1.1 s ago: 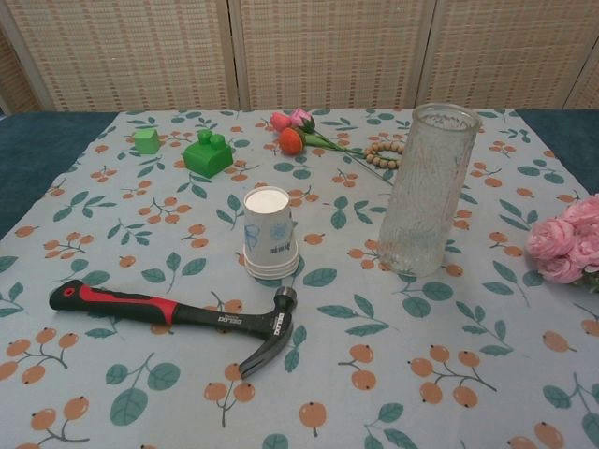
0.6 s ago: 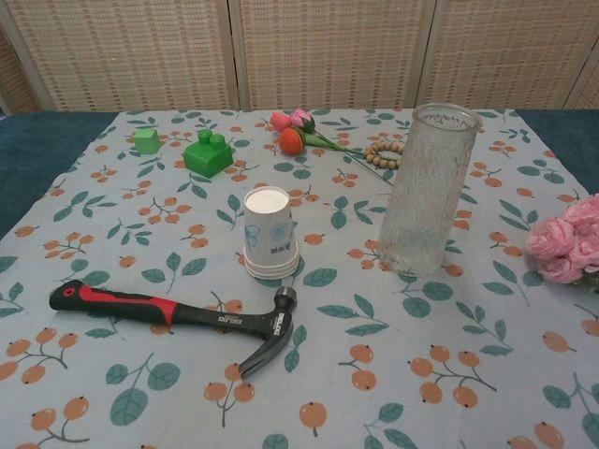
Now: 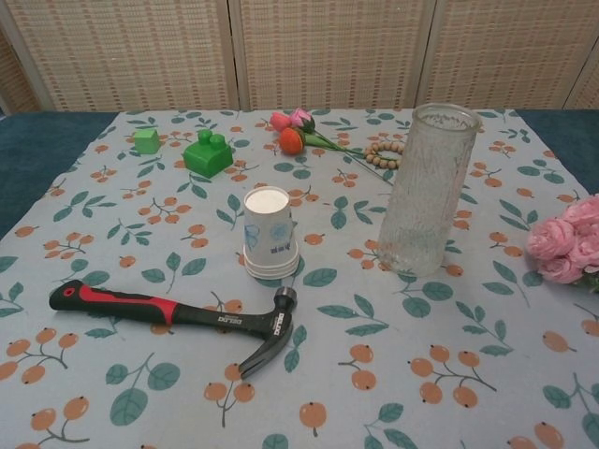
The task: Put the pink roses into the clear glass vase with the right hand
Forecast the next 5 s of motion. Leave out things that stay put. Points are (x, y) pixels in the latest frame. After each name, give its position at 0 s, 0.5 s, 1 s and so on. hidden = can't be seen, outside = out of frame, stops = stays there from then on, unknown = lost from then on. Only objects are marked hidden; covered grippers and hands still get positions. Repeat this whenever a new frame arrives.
pink rose bouquet: (571, 241) (561, 239) (562, 202) (565, 116) (553, 47) (498, 35) (464, 31) (439, 32) (426, 28) (410, 31) (389, 45)

